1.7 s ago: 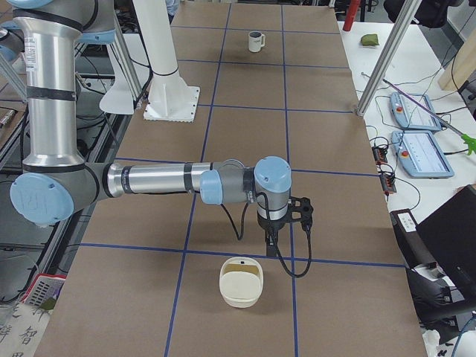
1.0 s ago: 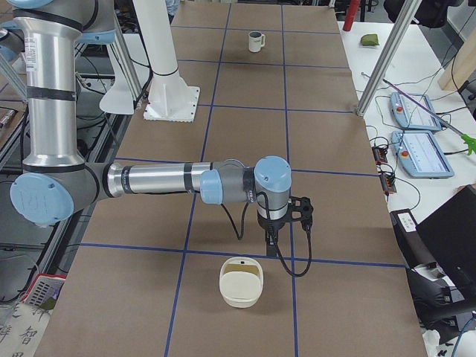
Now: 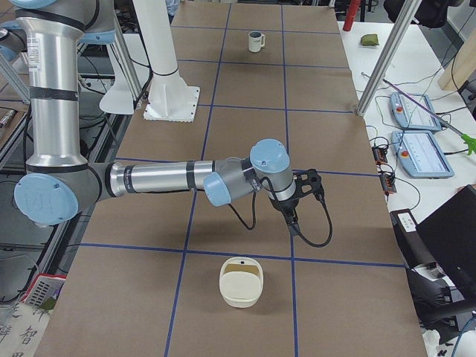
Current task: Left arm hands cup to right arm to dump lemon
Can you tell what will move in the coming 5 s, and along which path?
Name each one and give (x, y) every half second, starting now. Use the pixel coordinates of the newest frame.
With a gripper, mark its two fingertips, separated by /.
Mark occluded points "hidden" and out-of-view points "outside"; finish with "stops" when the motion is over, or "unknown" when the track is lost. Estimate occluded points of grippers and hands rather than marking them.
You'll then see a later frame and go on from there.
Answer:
white mug: (255, 42) (255, 42) (255, 42) (255, 42) (255, 42) (258, 40) (262, 39) (280, 41) (294, 44) (300, 49) (297, 54)
robot's left gripper: outside (278, 11)/(274, 16) (265, 25)/(264, 31) (258, 31)/(256, 37) (257, 36)/(256, 38) (255, 36)/(255, 36) (265, 34)/(265, 34) (281, 36)/(281, 36) (296, 38)/(296, 38) (298, 44)/(298, 44) (295, 48)/(295, 48)
robot's right gripper: (289, 205)/(297, 229) (286, 186)/(295, 208) (284, 181)/(293, 202) (284, 182)/(292, 203) (283, 183)/(292, 204) (286, 182)/(295, 203) (305, 150)/(318, 168) (310, 117)/(325, 128) (303, 92)/(318, 99) (287, 67)/(300, 73) (280, 64)/(292, 70)

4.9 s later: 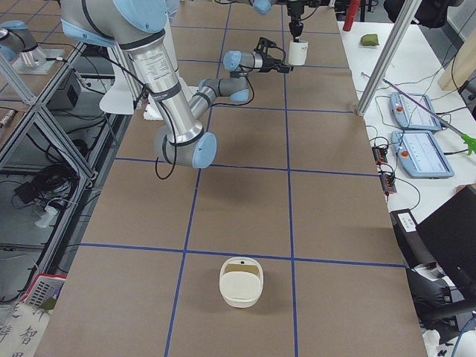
white mug: (297, 53) (295, 55) (292, 58) (290, 59) (289, 60) (288, 60) (286, 61) (286, 61) (294, 65) (310, 78) (304, 96)
robot's left gripper: (295, 47)/(296, 47) (292, 50)/(292, 50) (289, 53)/(289, 53) (288, 54)/(288, 54) (287, 54)/(287, 55) (284, 55)/(284, 55) (283, 56)/(283, 56) (282, 54)/(284, 55) (291, 36)/(294, 37) (302, 21)/(301, 25) (301, 10)/(297, 16)
robot's right gripper: (281, 63)/(292, 69) (280, 65)/(292, 71) (280, 66)/(292, 71) (281, 66)/(292, 71) (281, 66)/(292, 71) (281, 66)/(293, 71) (281, 67)/(292, 71) (282, 68)/(293, 72) (289, 72)/(300, 77) (307, 81)/(316, 90) (313, 95)/(323, 106)

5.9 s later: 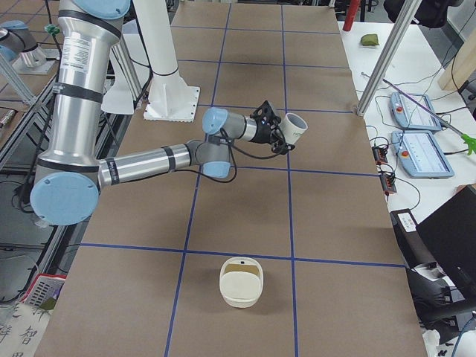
white mug: (293, 128) (271, 168) (259, 194) (251, 214) (242, 220) (234, 226) (235, 229) (236, 233) stops
yellow-green lemon: hidden hidden hidden (248, 212) hidden hidden (237, 242) hidden hidden (239, 275) (240, 275)
robot's right gripper: (281, 138)/(289, 155) (265, 168)/(271, 190) (257, 190)/(259, 215) (247, 203)/(247, 227) (241, 206)/(239, 225) (236, 207)/(233, 221) (238, 212)/(234, 222) (243, 219)/(238, 222) (242, 225)/(238, 222) stops

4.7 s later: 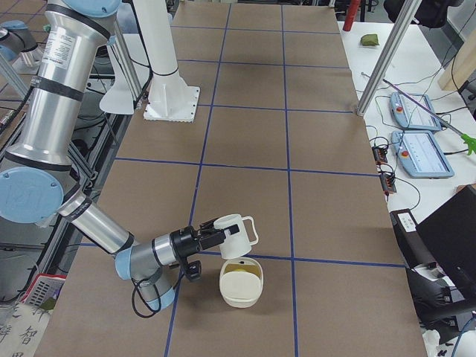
white mug: (234, 237) (233, 231) (233, 226) (234, 222) (243, 217) (264, 202) (283, 182) (299, 149) (315, 116) (315, 92) (313, 79)
robot's left gripper: outside/(292, 5) outside/(292, 5) outside/(292, 5) outside/(291, 6) (297, 0)/(291, 6) (297, 0)/(291, 6) (297, 1)/(293, 6) (299, 6)/(297, 10) (300, 17)/(300, 20) (303, 25)/(306, 28) (306, 40)/(313, 42)
robot's right gripper: (240, 227)/(237, 219) (238, 227)/(236, 219) (234, 214)/(232, 215) (235, 202)/(236, 217) (241, 199)/(244, 221) (254, 200)/(261, 222) (285, 182)/(293, 200) (306, 154)/(317, 168) (309, 121)/(319, 131) (312, 95)/(320, 103) (311, 83)/(318, 90)

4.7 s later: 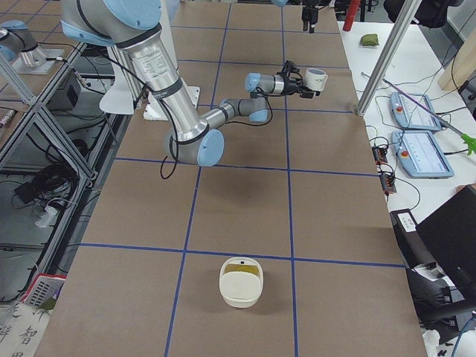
white mug: (315, 81) (311, 78) (307, 75) (305, 72) stops
robot's left gripper: (304, 32)/(310, 35) (305, 43)/(313, 45) (306, 51)/(314, 54) (303, 57)/(311, 61) (302, 59)/(309, 62) (302, 59)/(309, 62) (302, 62)/(307, 64) (301, 65)/(303, 67) stops
robot's right gripper: (312, 87)/(319, 95) (310, 83)/(317, 88) (304, 82)/(311, 86) (301, 77)/(308, 82) stops

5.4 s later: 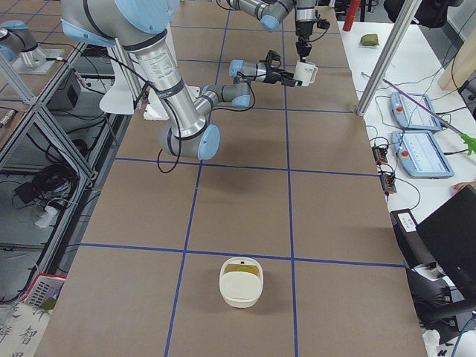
white mug: (304, 73) (305, 72) (307, 71) (310, 67) (312, 61) (306, 53) (289, 45) (279, 41) (272, 39) stops
robot's left gripper: (302, 67)/(302, 67) (302, 66)/(303, 66) (305, 64)/(305, 65) (309, 59)/(309, 59) (311, 53)/(311, 53) (302, 45)/(302, 46) (289, 38)/(289, 39) (276, 34)/(276, 35) (274, 33)/(274, 34) (274, 31)/(273, 34) (280, 12)/(276, 19)
robot's right gripper: (295, 77)/(302, 84) (281, 77)/(287, 83) (272, 68)/(278, 75) (284, 70)/(290, 77) (300, 81)/(308, 90) (313, 96)/(320, 109) (318, 114)/(325, 130) (318, 144)/(324, 163) (317, 161)/(325, 182) (311, 173)/(317, 195) (308, 188)/(315, 210)

